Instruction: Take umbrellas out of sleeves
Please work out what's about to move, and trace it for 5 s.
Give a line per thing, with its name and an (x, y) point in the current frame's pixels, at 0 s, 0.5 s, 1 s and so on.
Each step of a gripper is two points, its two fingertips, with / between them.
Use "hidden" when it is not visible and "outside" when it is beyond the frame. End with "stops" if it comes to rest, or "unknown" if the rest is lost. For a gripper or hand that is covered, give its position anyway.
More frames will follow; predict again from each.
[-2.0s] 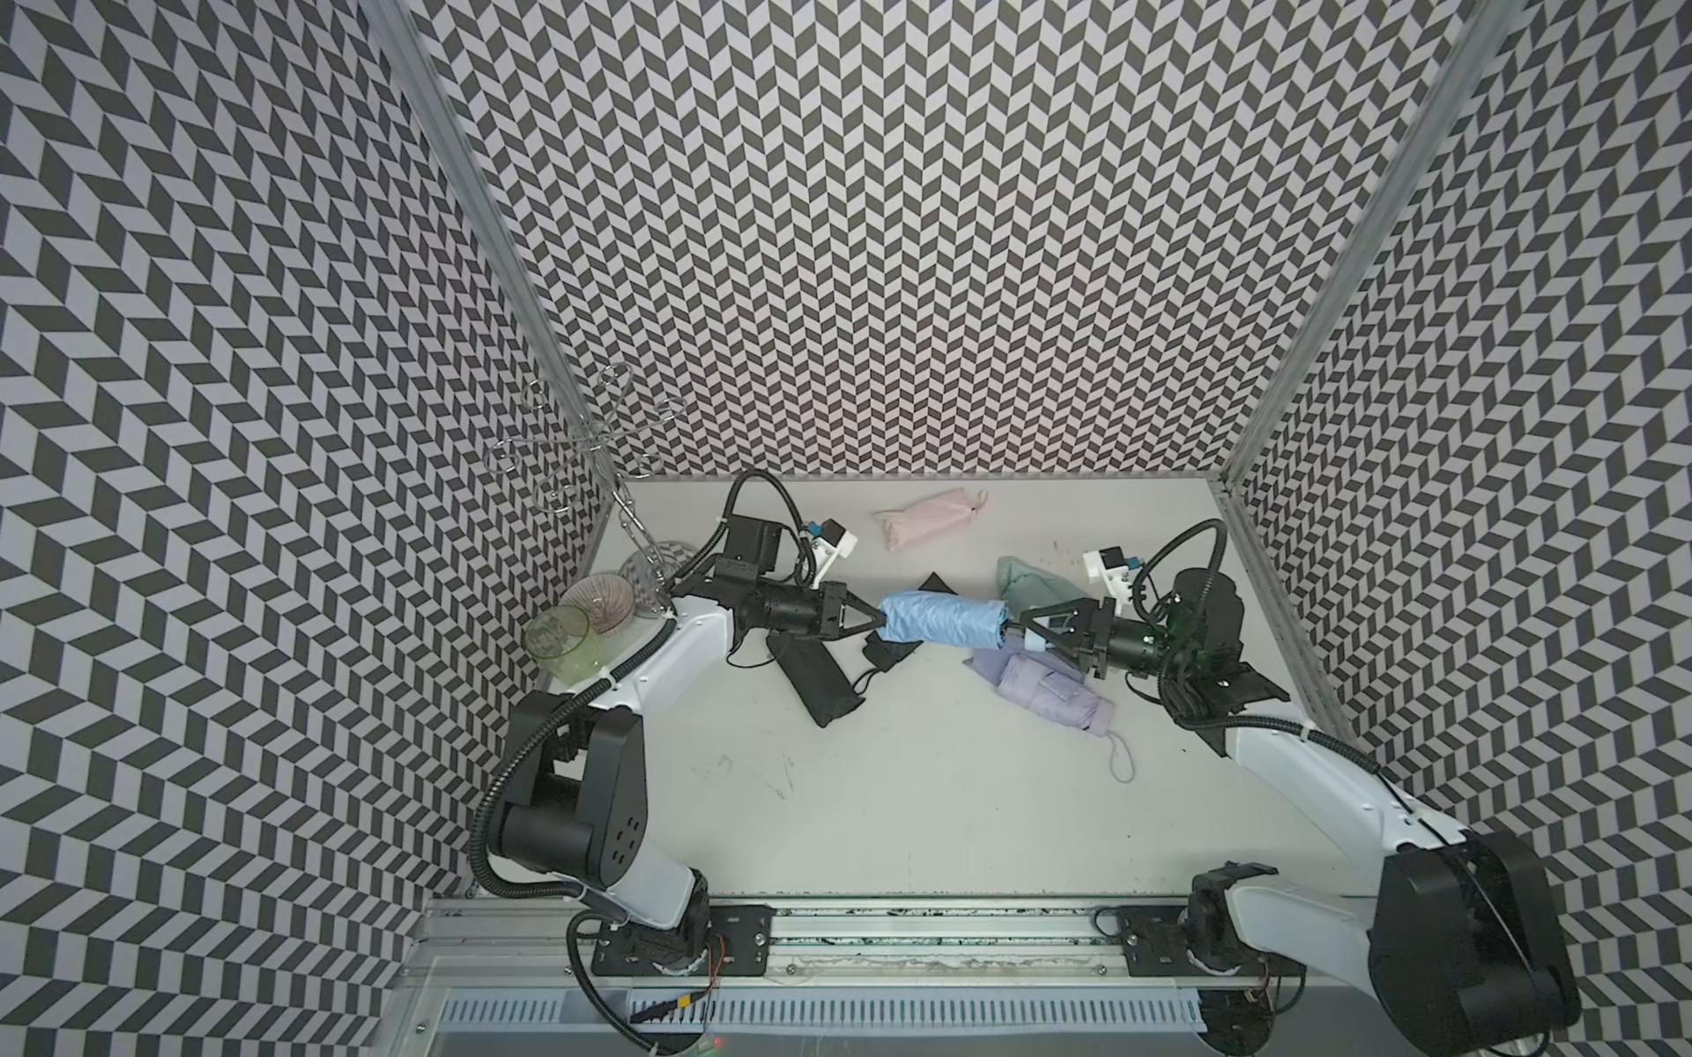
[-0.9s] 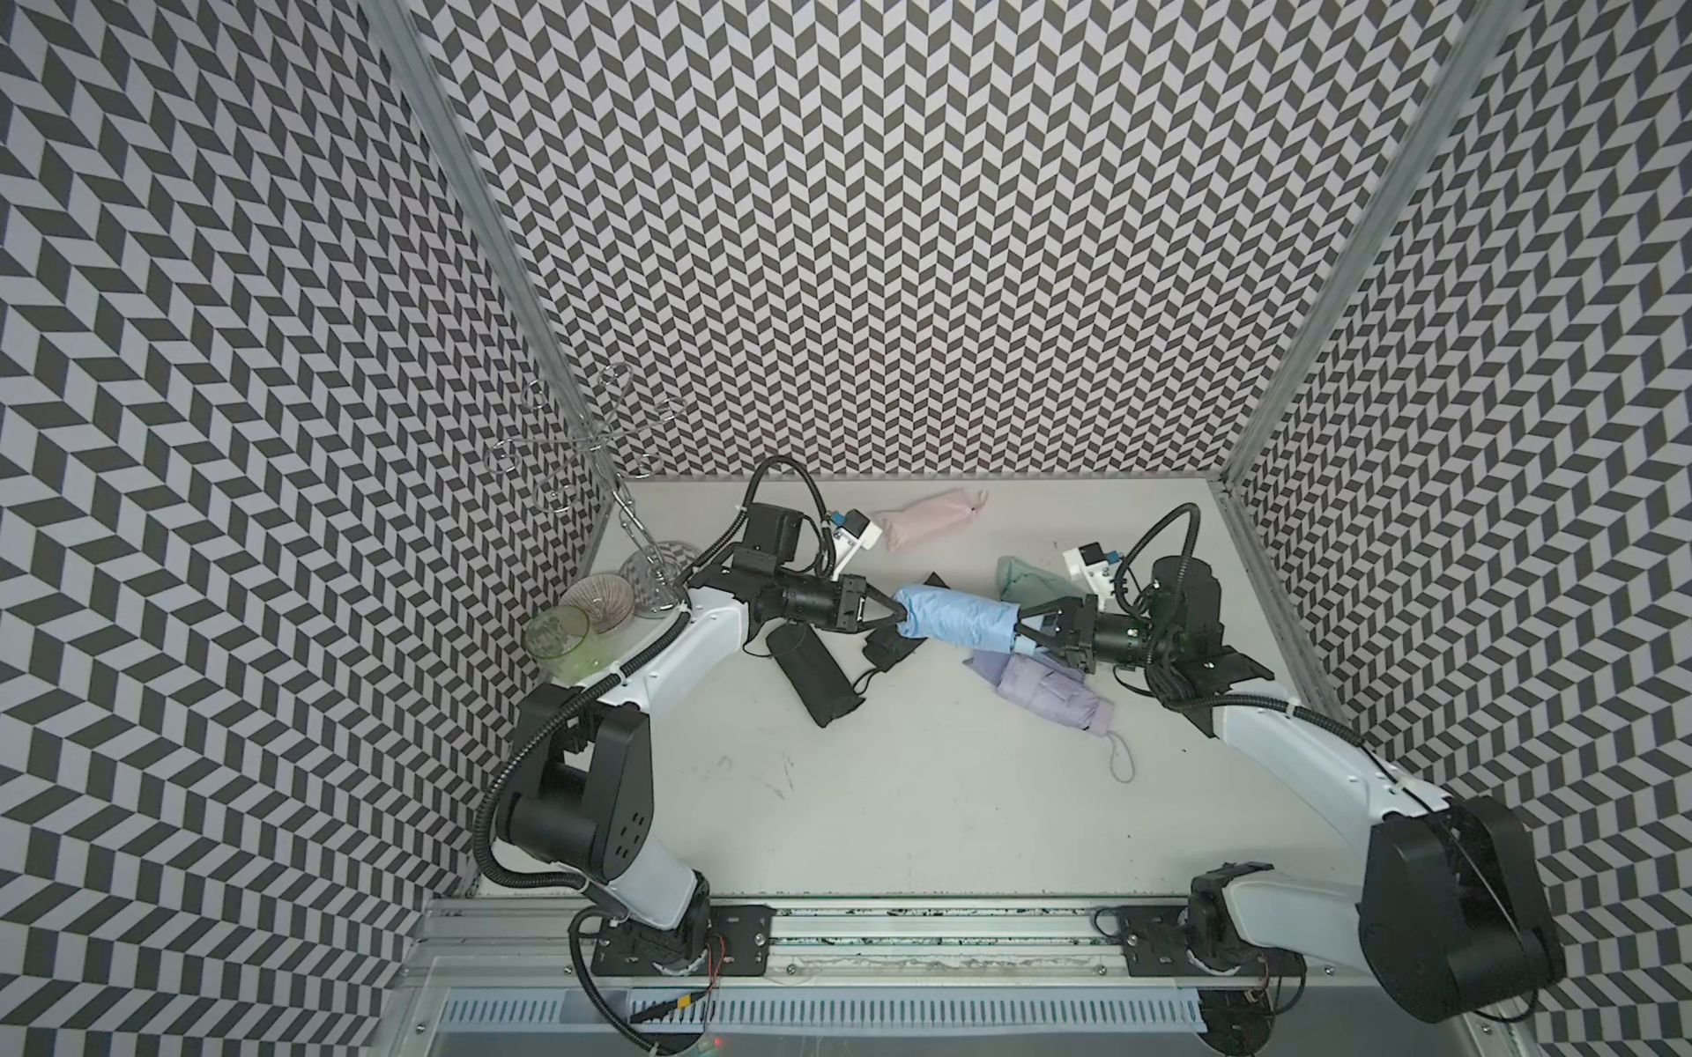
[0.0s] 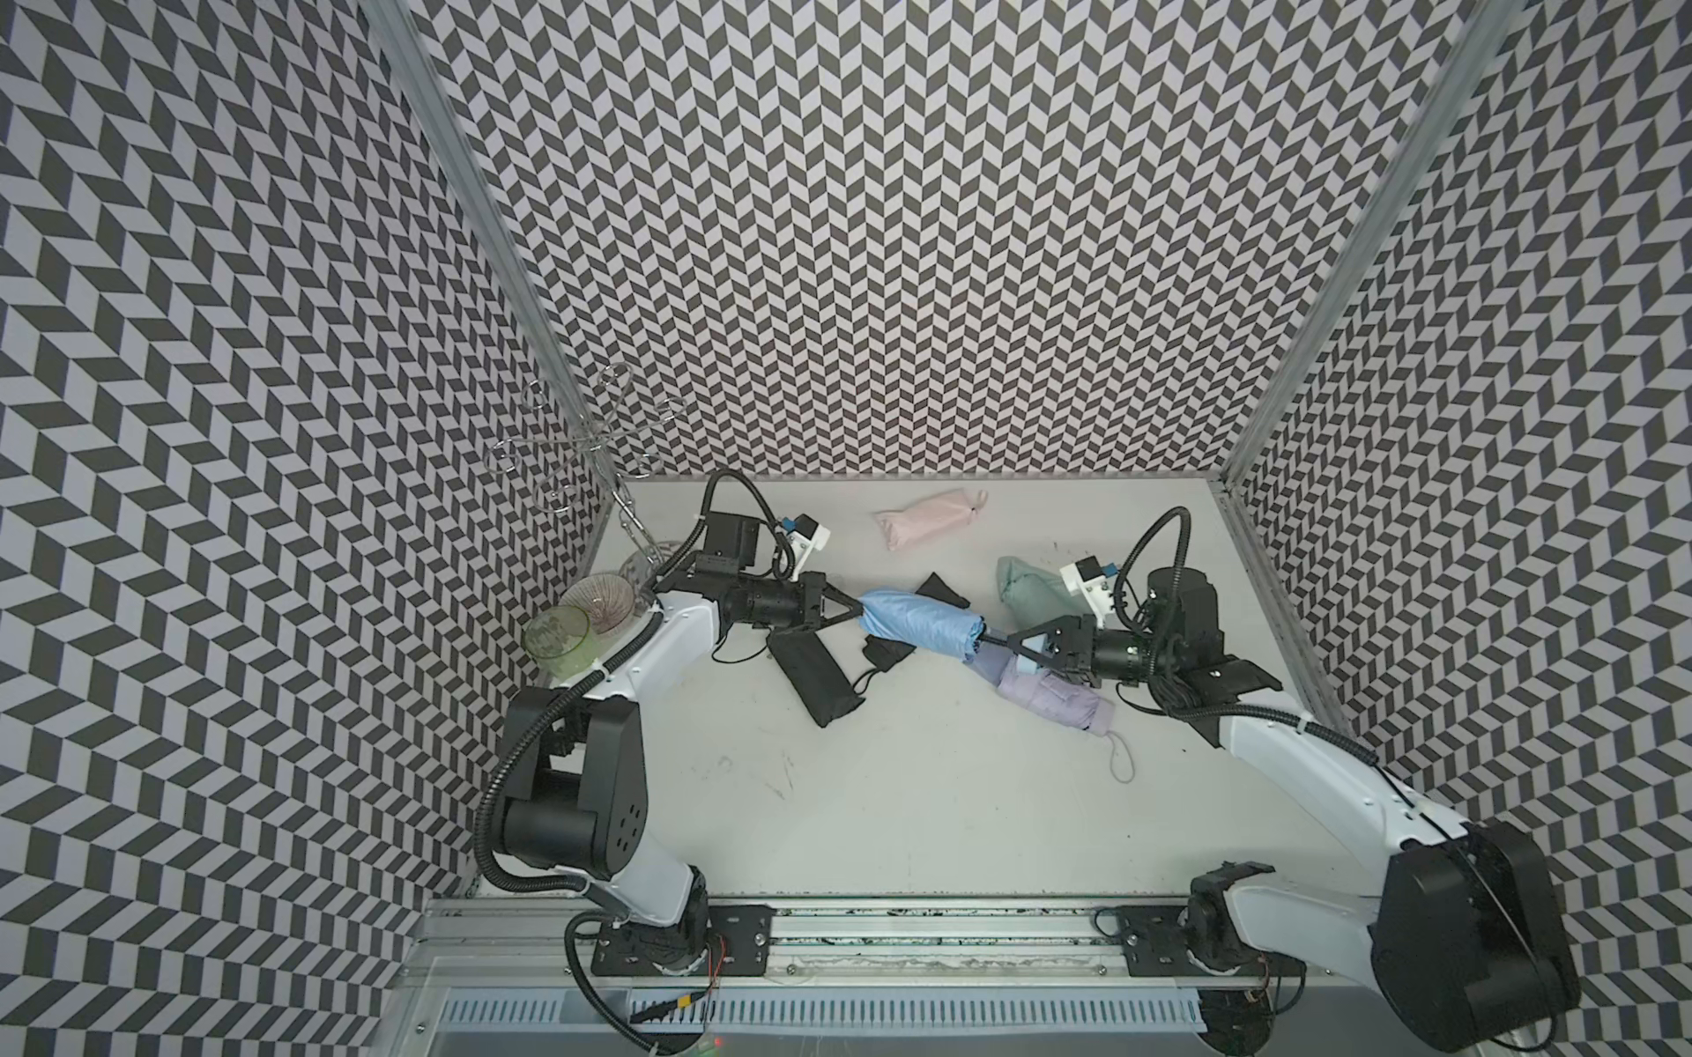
blue folding umbrella: (954, 632) (952, 661) (956, 641) (995, 611) (967, 631) (944, 631) (910, 645) (885, 662) (887, 672) (958, 662) (1024, 636)
blue umbrella sleeve: (923, 624) (867, 642) (830, 625) (820, 623) (837, 630) (849, 632) (852, 629) (853, 631) (858, 628) (868, 610) (931, 645)
robot's left gripper: (860, 608)/(861, 608) (813, 636)/(814, 635) (769, 618)/(770, 617) (756, 615)/(757, 615) (809, 618)/(810, 617) (841, 637)/(842, 637) (851, 640)/(852, 640) (856, 643)/(857, 643) (864, 647)/(865, 647) (871, 600)/(872, 600) (908, 620)/(909, 620)
robot's right gripper: (1010, 642)/(1014, 648) (1054, 669)/(1057, 676) (1080, 645)/(1086, 652) (1122, 594)/(1133, 598) (1073, 601)/(1085, 605) (1035, 591)/(1047, 594) (944, 642)/(956, 644) (885, 666)/(898, 668) (900, 685)/(910, 689) (974, 662)/(980, 667) (1060, 669)/(1064, 673)

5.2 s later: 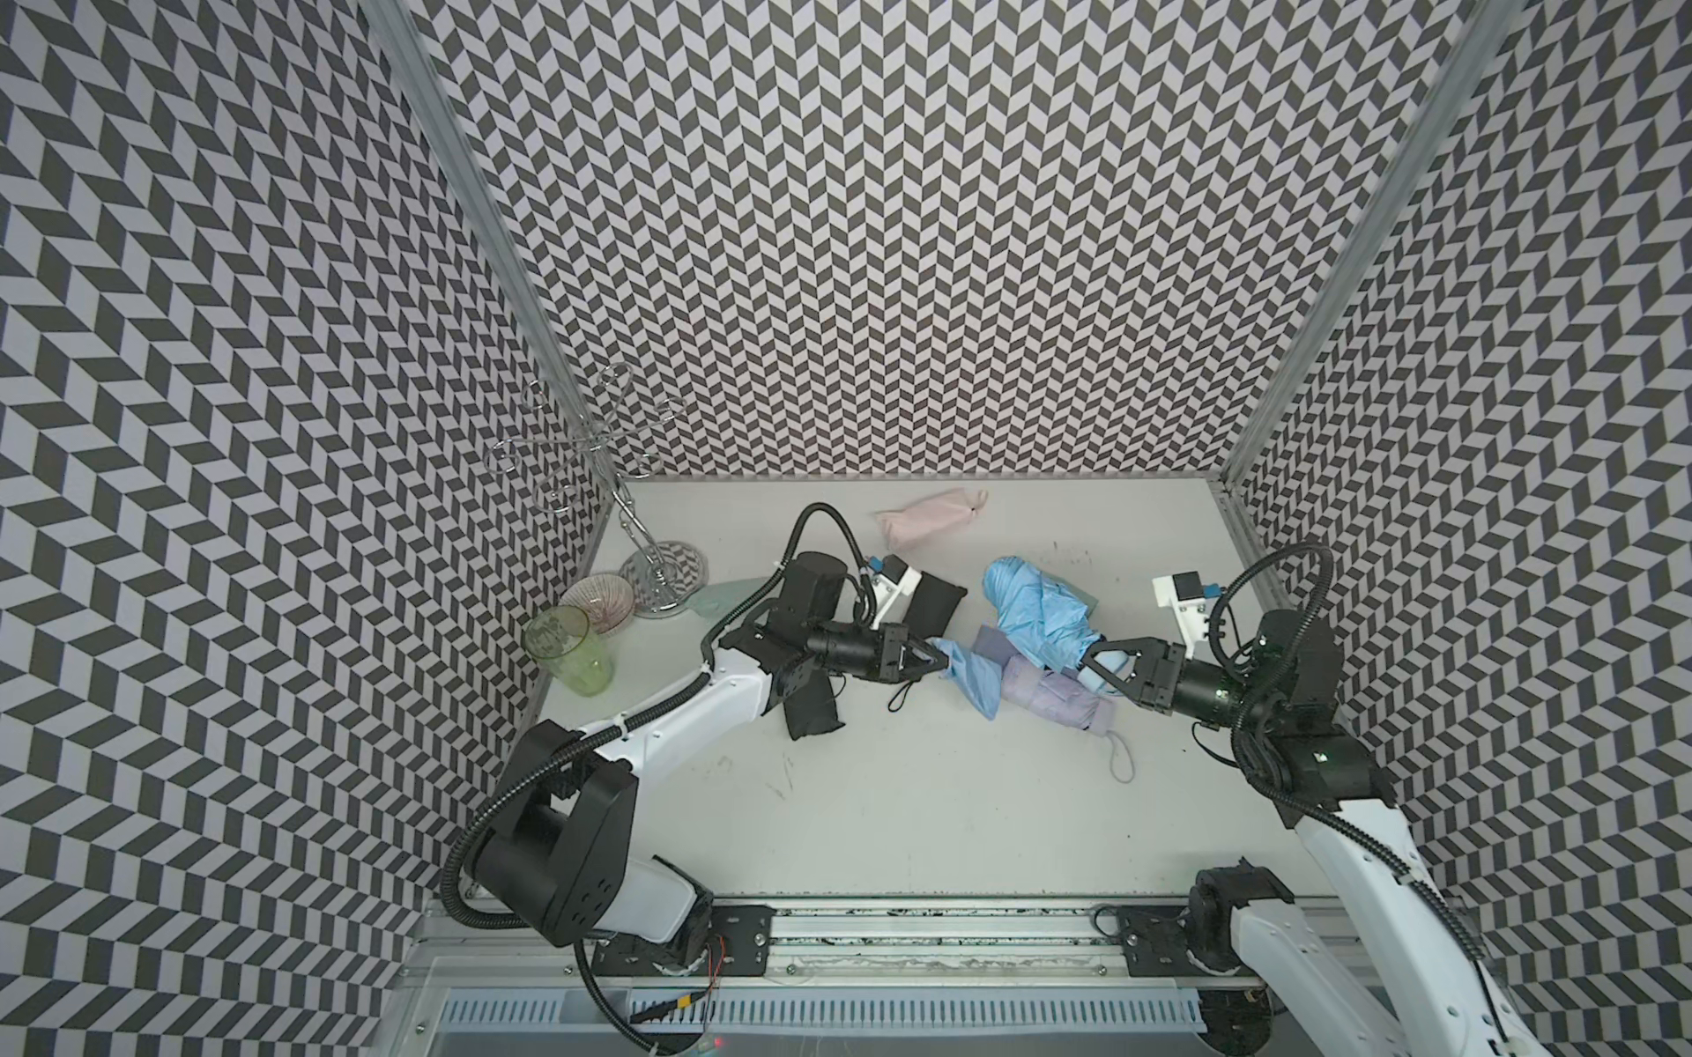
blue folding umbrella: (1050, 621) (1043, 656) (1034, 700) (1009, 742) (996, 750) (998, 727) stops
blue umbrella sleeve: (970, 674) (985, 730) (984, 769) (970, 767) (970, 752) (980, 728) stops
robot's left gripper: (946, 661)/(946, 661) (950, 747)/(961, 747) (918, 745)/(959, 747) (883, 701)/(927, 702) (863, 675)/(908, 675) (855, 671)/(900, 670) (855, 650)/(904, 649) (896, 605)/(949, 618) (912, 589)/(957, 608) (902, 608)/(950, 623) (905, 610)/(928, 615)
robot's right gripper: (1077, 651)/(1080, 655) (1069, 673)/(1073, 678) (1057, 724)/(1062, 731) (1031, 761)/(1037, 766) (1026, 776)/(1035, 778) (1040, 760)/(1074, 774) (1042, 688)/(1088, 704) (1033, 672)/(1078, 684) (1026, 678)/(1069, 689) (1014, 678)/(1056, 691) (1014, 674)/(1055, 686)

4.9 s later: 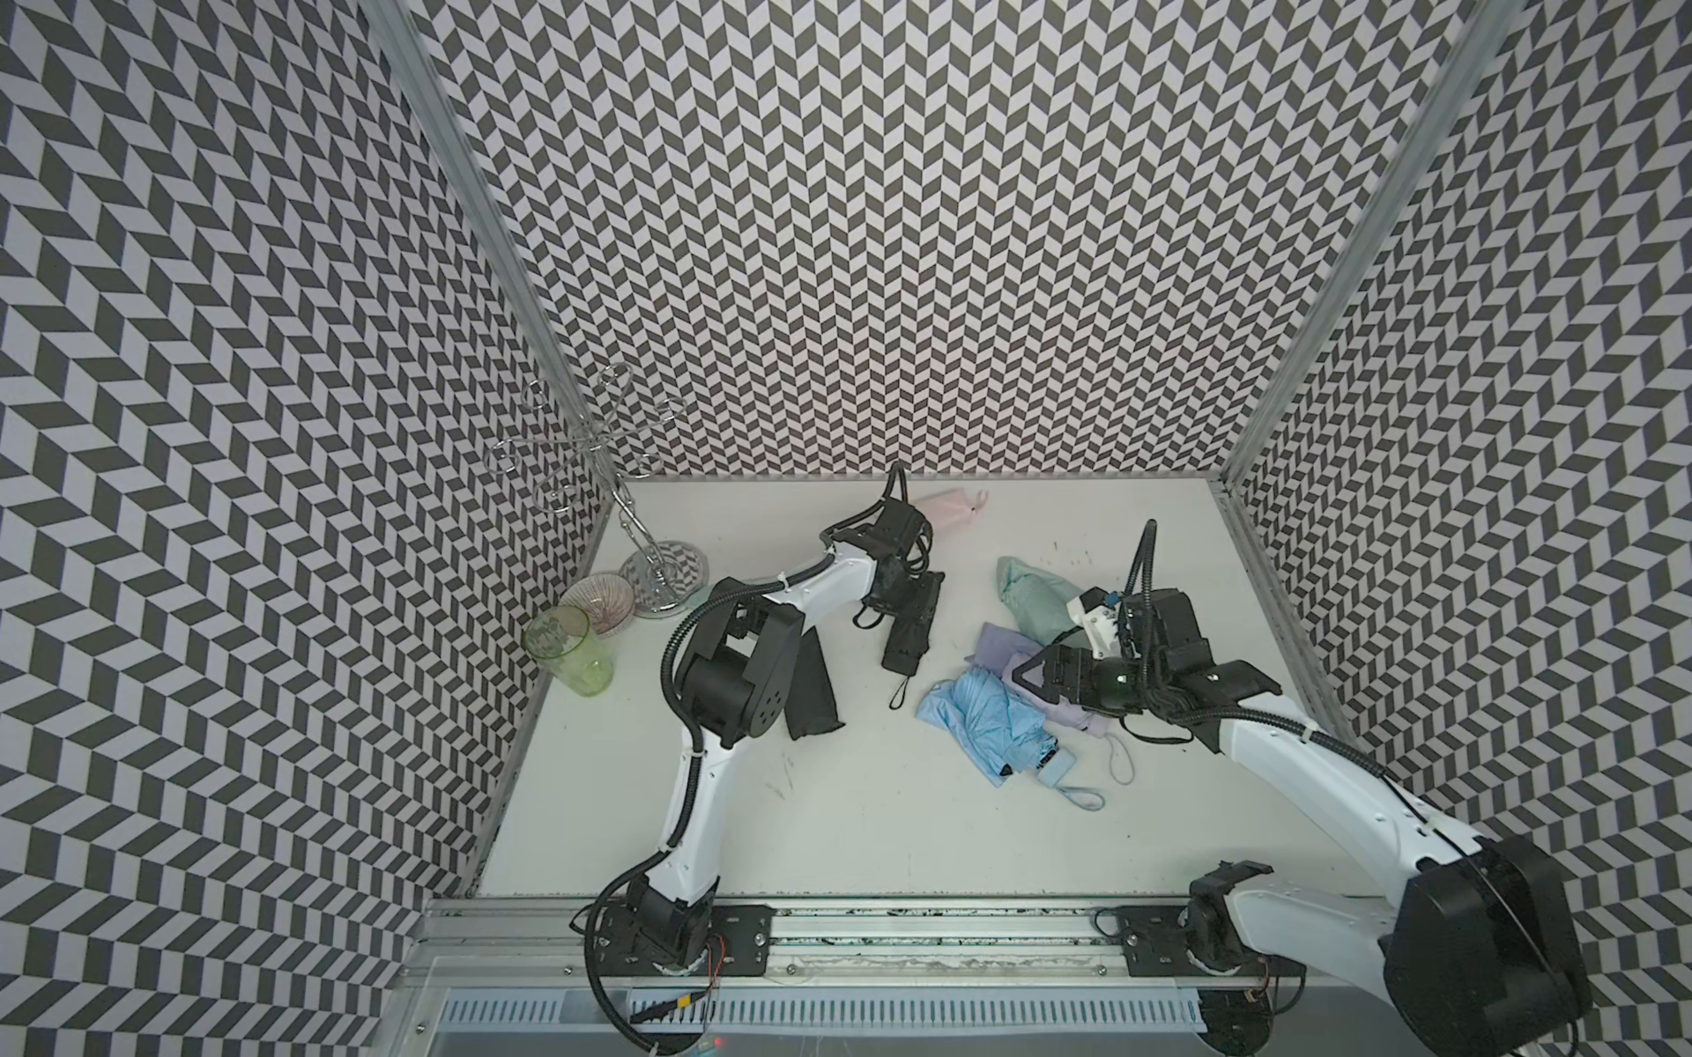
black folding umbrella: (912, 624) (866, 632) (872, 619) (893, 603) (906, 605) (918, 607) (926, 621) (931, 643) (936, 661) stops
black umbrella sleeve: (915, 618) (867, 627) (870, 614) (891, 598) (902, 600) (913, 602) (920, 616) (924, 638) (928, 656) stops
robot's left gripper: (909, 608)/(932, 614) (863, 631)/(882, 623) (876, 599)/(887, 581) (887, 592)/(897, 573) (891, 593)/(900, 574) (888, 604)/(908, 569) (876, 612)/(907, 588) (873, 603)/(897, 593) (875, 625)/(900, 620) (878, 633)/(893, 632) (882, 634)/(883, 634)
robot's right gripper: (1014, 675)/(1055, 687) (1002, 656)/(1039, 667) (911, 678)/(945, 676) (879, 641)/(909, 638) (885, 634)/(904, 634) (907, 637)/(919, 638) (963, 633)/(967, 636) (975, 664)/(977, 668) (979, 680)/(981, 684) stops

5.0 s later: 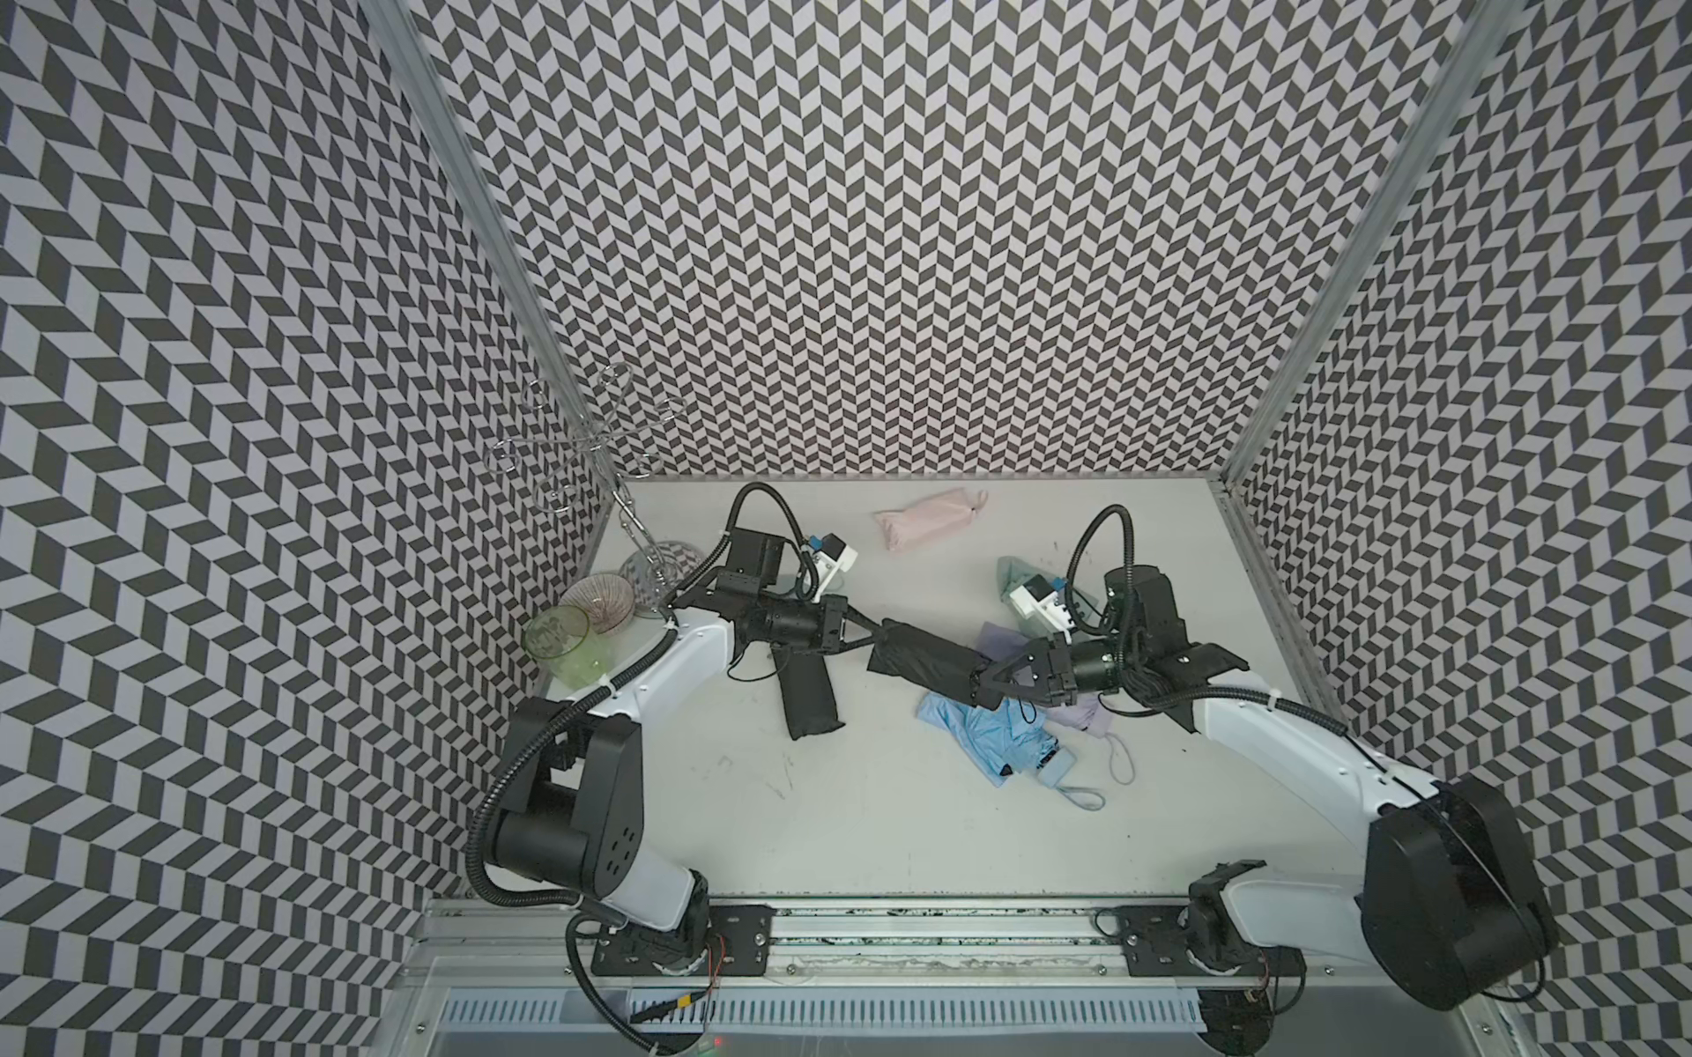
black folding umbrella: (941, 666) (928, 659) (938, 658) (944, 698) (947, 724) (944, 724) (942, 720) (956, 670) (956, 645) stops
black umbrella sleeve: (933, 663) (911, 652) (928, 652) (936, 695) (939, 727) (936, 727) (934, 720) (948, 668) (948, 643) stops
robot's left gripper: (882, 634)/(883, 634) (863, 625)/(864, 625) (890, 627)/(891, 627) (887, 680)/(888, 680) (887, 722)/(888, 721) (890, 721)/(890, 720) (890, 719)/(891, 718) (869, 681)/(895, 665) (874, 630)/(895, 627) (898, 642)/(912, 644) (897, 639)/(901, 639)
robot's right gripper: (981, 681)/(983, 685) (982, 680)/(984, 685) (981, 678)/(983, 683) (980, 699)/(985, 705) (979, 720)/(986, 726) (969, 722)/(979, 730) (960, 720)/(968, 725) (980, 672)/(984, 677) (994, 650)/(996, 655) stops

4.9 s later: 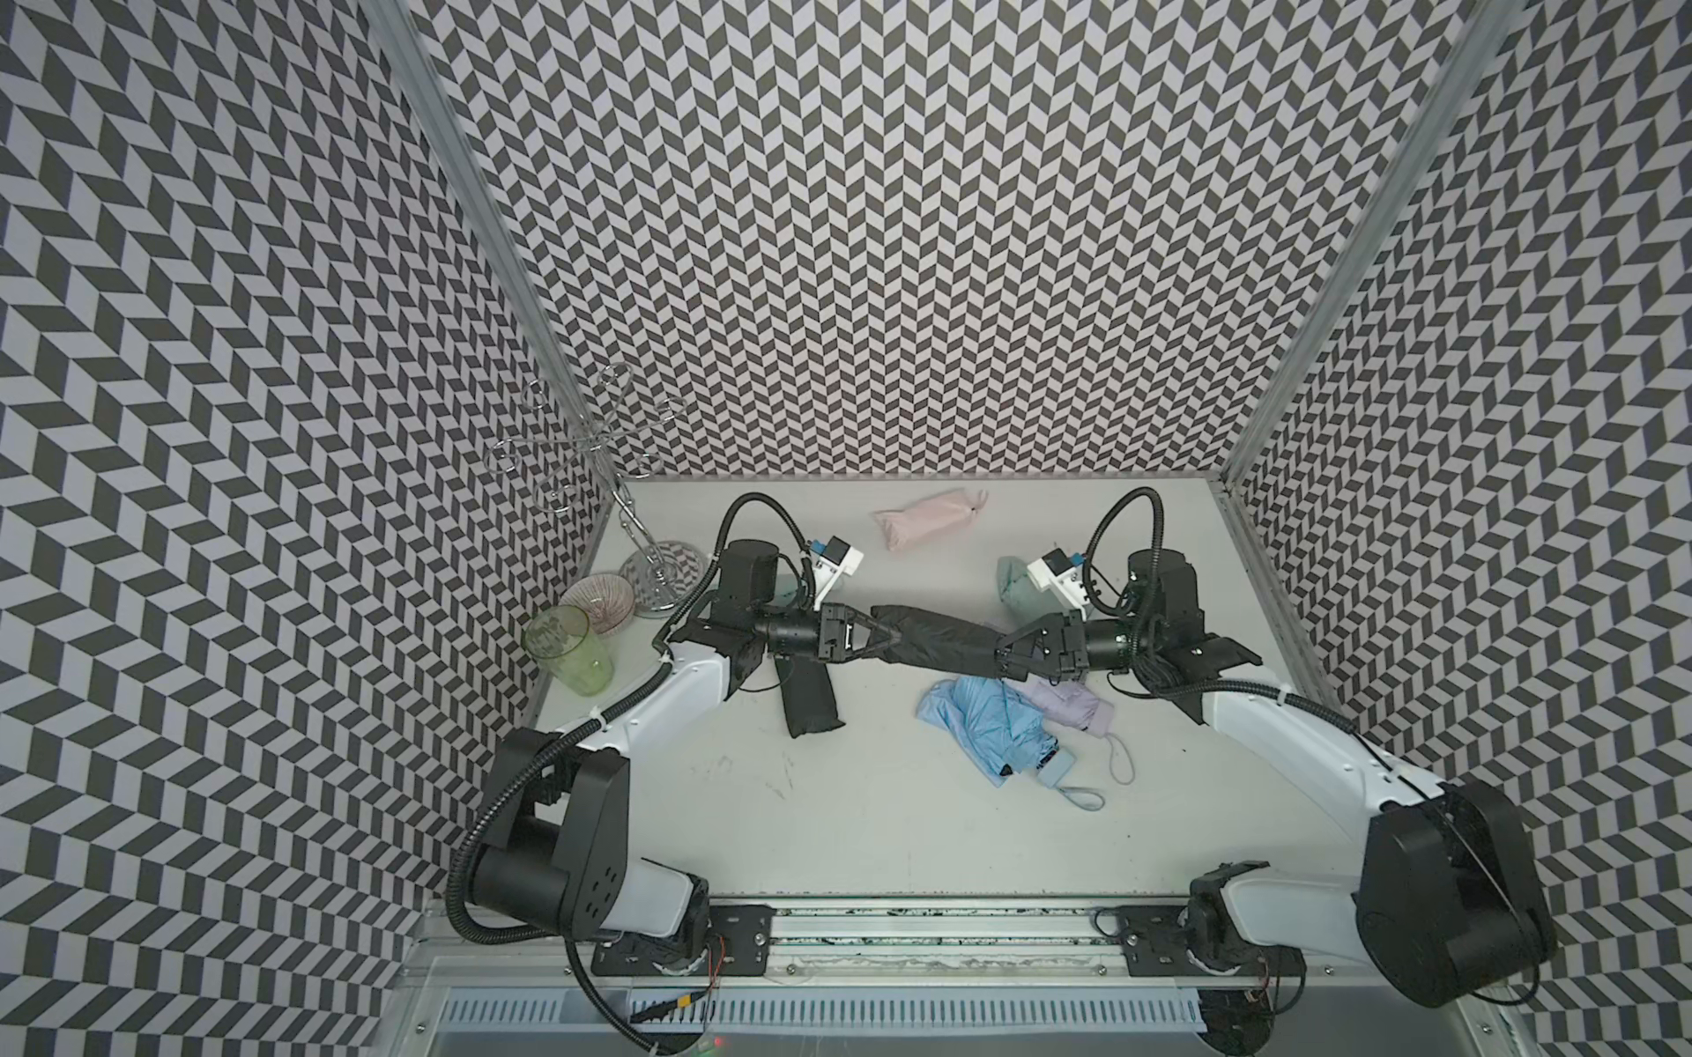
black umbrella sleeve: (941, 639) (941, 639) (941, 639) (939, 643) (932, 643) (933, 644) (938, 645) (934, 645) (908, 636) (861, 628) (821, 620)
robot's left gripper: (898, 639)/(902, 638) (883, 631)/(887, 630) (891, 638)/(894, 636) (901, 641)/(904, 639) (887, 638)/(907, 631) (868, 629)/(886, 626) (883, 637)/(888, 636) (876, 631)/(877, 631) (852, 624)/(853, 623) (821, 620)/(822, 620) (777, 624)/(778, 623)
robot's right gripper: (990, 651)/(991, 655) (991, 646)/(992, 650) (995, 651)/(996, 655) (983, 660)/(984, 666) (976, 664)/(978, 667) (979, 661)/(980, 665) (979, 661)/(981, 665) (981, 663)/(983, 667) (991, 658)/(993, 662) (1017, 673)/(1018, 676) (1068, 635)/(1071, 638)

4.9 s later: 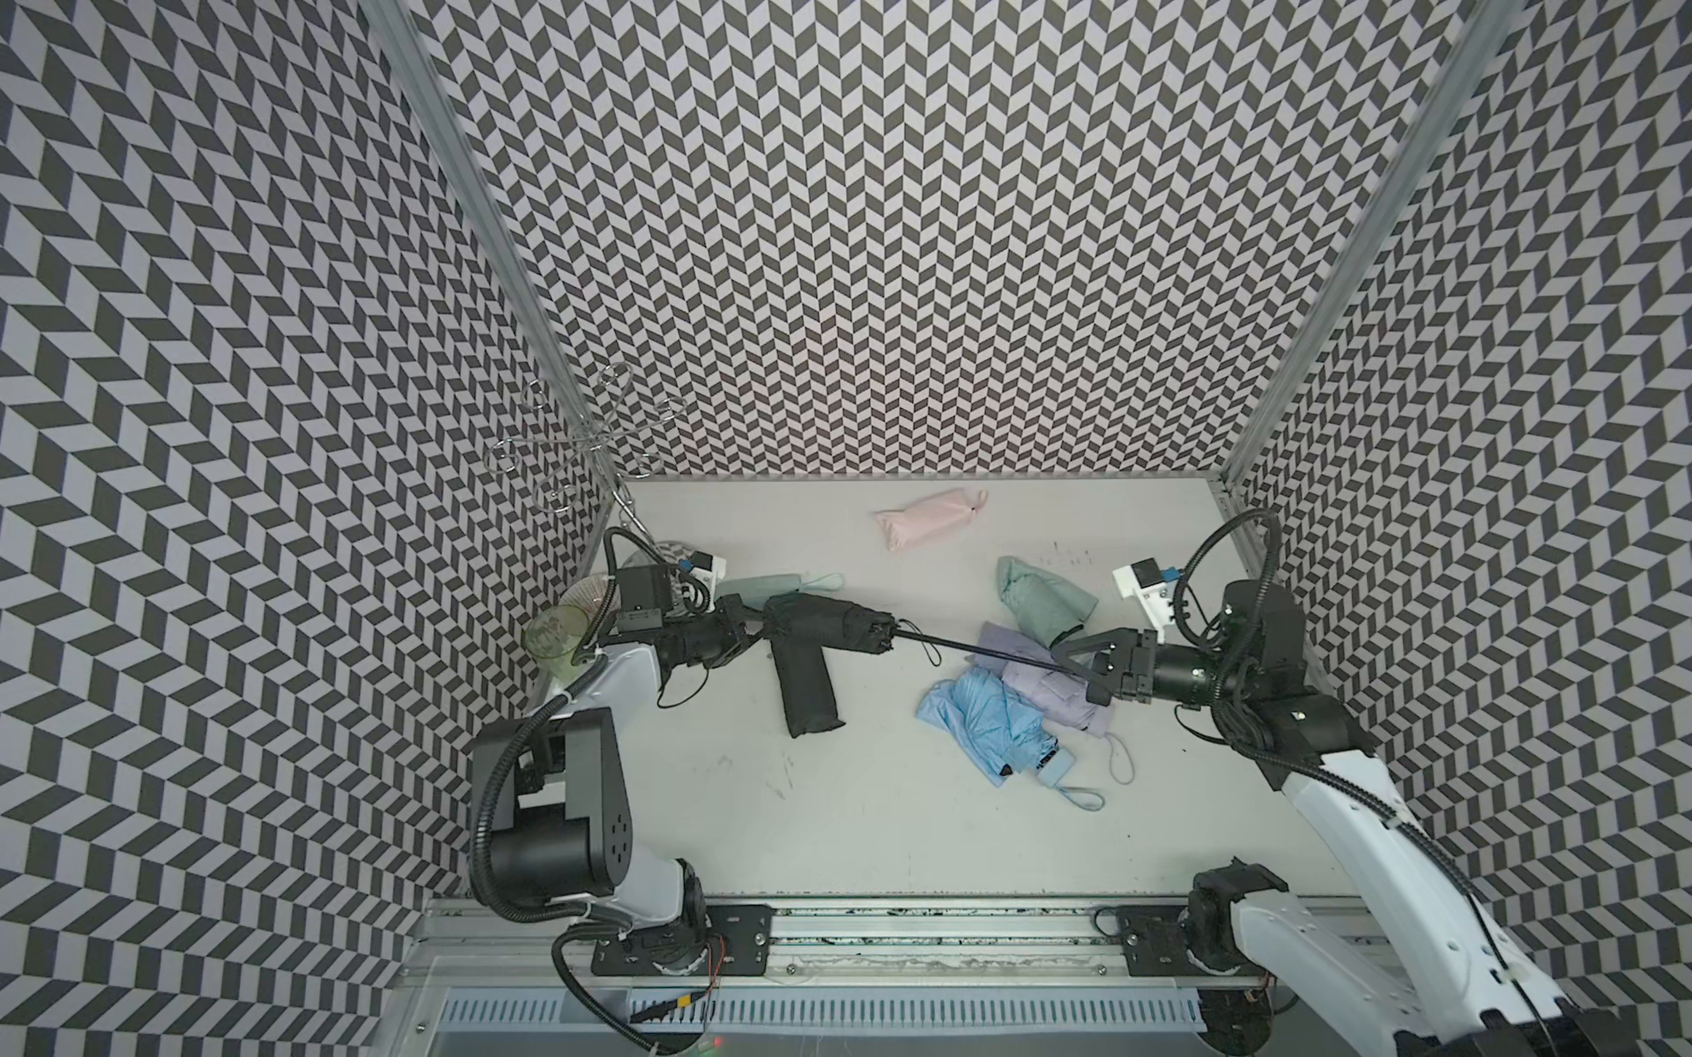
black folding umbrella: (933, 642) (957, 616) (973, 612) (968, 644) (960, 674) (960, 674) (944, 694) (931, 715) (931, 724) stops
black umbrella sleeve: (820, 621) (825, 616) (825, 628) (837, 636) (852, 641) stops
robot's left gripper: (778, 621)/(779, 620) (780, 620)/(781, 619) (764, 623)/(765, 622) (786, 641)/(827, 619) (817, 707)/(848, 685) (826, 723)/(846, 702) (841, 724)/(853, 710) (850, 722)/(858, 709) (859, 709)/(867, 699) (903, 718)/(911, 709) (901, 690)/(921, 677)
robot's right gripper: (1053, 651)/(1056, 655) (1103, 578)/(1108, 581) (1130, 517)/(1137, 518) (1093, 564)/(1099, 567) (1082, 593)/(1088, 596) (1080, 595)/(1086, 598) (1032, 651)/(1039, 654) (953, 698)/(961, 701) (925, 721)/(935, 724) (942, 765)/(959, 769) (934, 723)/(969, 722)

